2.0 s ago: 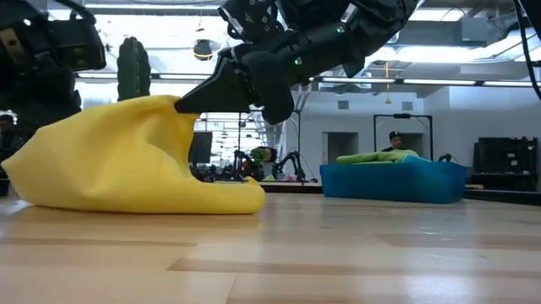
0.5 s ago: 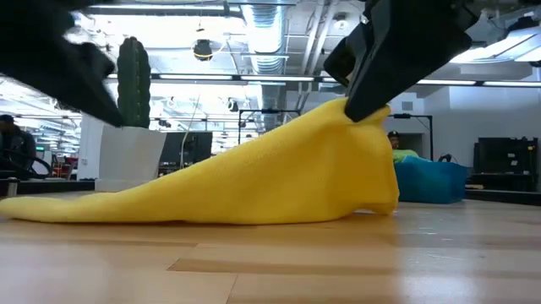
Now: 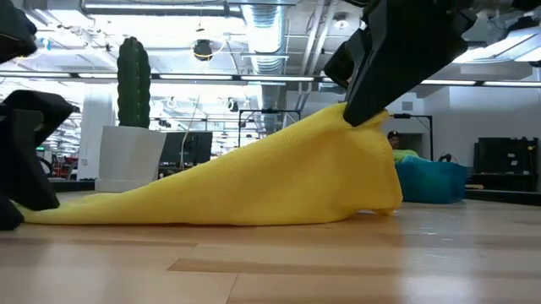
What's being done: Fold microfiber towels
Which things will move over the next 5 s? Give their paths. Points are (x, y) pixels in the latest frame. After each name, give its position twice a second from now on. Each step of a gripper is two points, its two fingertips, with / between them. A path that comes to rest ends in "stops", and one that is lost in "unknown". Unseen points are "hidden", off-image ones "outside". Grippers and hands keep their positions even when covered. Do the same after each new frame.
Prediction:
yellow microfiber towel: (262, 180) (292, 183) (292, 219) (280, 222) (269, 225) (263, 225) (261, 225) (260, 225) (258, 225) (260, 221) (256, 200)
robot's left gripper: (55, 215)/(22, 231) (63, 221)/(37, 234) (89, 213)/(68, 223) (91, 229)/(67, 230) (20, 123)/outside outside outside outside outside outside (19, 165)/(19, 165)
robot's right gripper: (350, 120)/(347, 122) (417, 122)/(402, 131) (524, 117)/(453, 129) outside/(487, 241) outside/(488, 248) outside/(478, 244) (517, 271)/(456, 244) (527, 276)/(463, 249) (529, 277)/(466, 251) (513, 263)/(507, 261) (463, 138)/(459, 139)

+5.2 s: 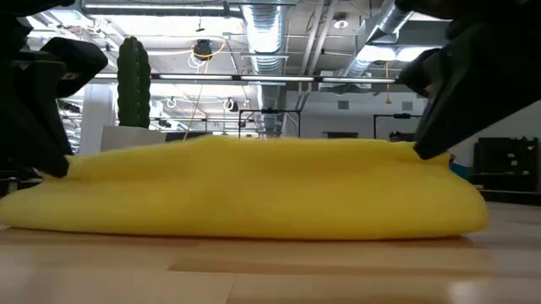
yellow microfiber towel: (252, 188) (248, 179) (241, 179) (236, 191) (240, 198) (245, 200) (246, 202) (247, 203) (251, 204) (258, 203) (261, 203)
robot's left gripper: (61, 172)/(61, 172) (100, 117)/(100, 117) (118, 147)/(118, 147) (129, 148)/(129, 148) (137, 165)/(133, 170) (146, 139)/(139, 147) (181, 111)/(181, 110) (167, 188)/(167, 188) (169, 202)/(169, 202) (212, 155)/(212, 155) (271, 180)/(271, 180)
robot's right gripper: (422, 153)/(419, 153) (397, 169)/(396, 168) (370, 160)/(369, 160) (362, 183)/(361, 182) (365, 189)/(363, 186) (371, 181)/(368, 175) (339, 127)/(340, 126) (343, 203)/(344, 201) (337, 152)/(337, 151) (311, 169)/(311, 169) (321, 212)/(321, 211)

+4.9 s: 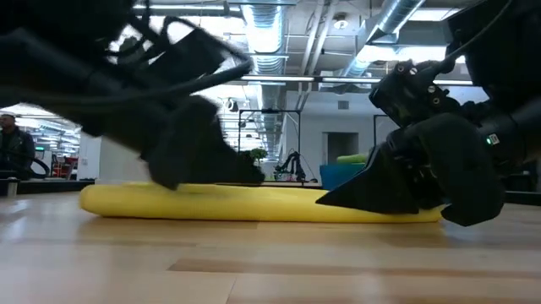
yellow microfiber towel: (260, 203) (262, 203) (259, 203) (259, 203) (258, 203) (257, 203) (289, 201) stops
robot's left gripper: (260, 181)/(260, 181) (271, 171)/(271, 171) (274, 187)/(274, 187) (274, 189)/(274, 189) (223, 120)/(223, 120) (162, 206)/(162, 206) (196, 204)/(196, 204) (249, 123)/(249, 123) (284, 193)/(284, 193) (274, 201)/(274, 201) (271, 208)/(271, 208)
robot's right gripper: (319, 207)/(319, 206) (321, 209)/(322, 208) (317, 204)/(317, 203) (301, 111)/(301, 111) (299, 136)/(299, 137) (289, 208)/(289, 207) (287, 199)/(287, 198) (290, 173)/(291, 173) (310, 178)/(310, 178) (359, 175)/(359, 174) (404, 226)/(395, 214)

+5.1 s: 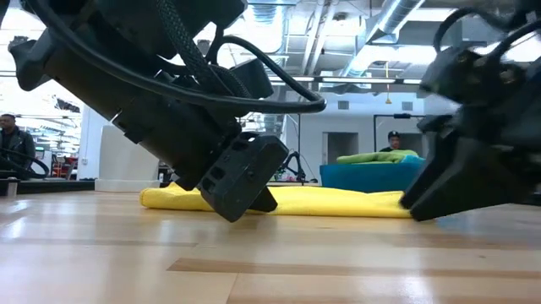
yellow microfiber towel: (287, 201) (287, 201) (285, 201) (279, 198) (259, 187) (250, 180) (238, 182) (228, 179) (226, 176) (225, 180) (224, 183)
robot's left gripper: (271, 208)/(271, 208) (270, 209)/(270, 209) (270, 210)/(270, 210) (270, 210)/(270, 210) (270, 210)/(270, 210) (290, 182)/(290, 182) (284, 206)/(284, 206) (254, 132)/(254, 132) (111, 158)/(111, 158) (116, 206)/(116, 206) (142, 204)/(142, 204)
robot's right gripper: (413, 219)/(402, 207) (430, 194)/(420, 185) (425, 230)/(416, 219) (395, 186)/(395, 186) (313, 139)/(313, 138) (291, 118)/(290, 118) (290, 116)/(290, 116) (291, 114)/(291, 114) (283, 99)/(282, 99) (254, 96)/(254, 96) (209, 114)/(210, 114)

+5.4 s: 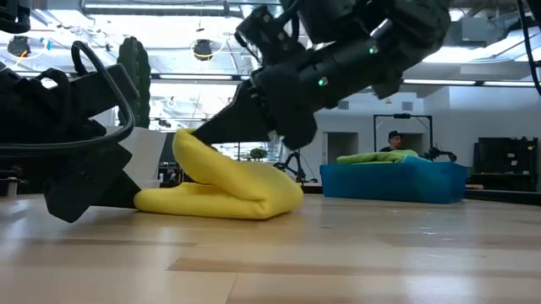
robot's left gripper: (148, 205)/(148, 205) (148, 205)/(148, 205) (145, 179)/(145, 179) (178, 74)/(178, 74) (215, 139)/(215, 139) (198, 180)/(198, 180) (186, 188)/(186, 188) (212, 120)/(212, 120) (215, 157)/(215, 157) (204, 172)/(204, 172) (196, 179)/(196, 179)
robot's right gripper: (194, 141)/(195, 140) (193, 151)/(195, 146) (212, 100)/(215, 103) (251, 111)/(251, 112) (257, 125)/(257, 126) (257, 174)/(257, 174) (242, 132)/(243, 133) (245, 188)/(246, 188) (239, 152)/(240, 152) (210, 193)/(211, 193) (222, 168)/(224, 167)

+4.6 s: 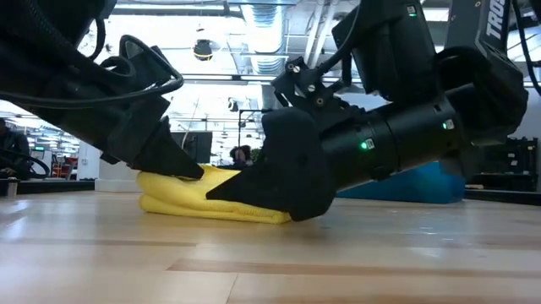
yellow microfiber towel: (220, 195) (224, 195) (227, 196) (230, 195) (230, 195) (241, 192) (258, 187) (307, 155) (353, 139) (369, 150) (368, 151)
robot's left gripper: (202, 174)/(202, 174) (196, 179)/(196, 179) (197, 180)/(197, 180) (199, 177)/(199, 177) (201, 173)/(201, 173) (204, 199)/(204, 199) (216, 190)/(216, 190) (222, 119)/(222, 119) (216, 127)/(216, 127) stops
robot's right gripper: (213, 206)/(214, 205) (236, 135)/(239, 136) (328, 163)/(344, 173) (317, 165)/(343, 181) (304, 173)/(336, 195) (281, 196)/(311, 219) (303, 201)/(305, 203) (328, 128)/(330, 128) (378, 131)/(379, 131) (397, 151)/(402, 152) (397, 121)/(415, 130)

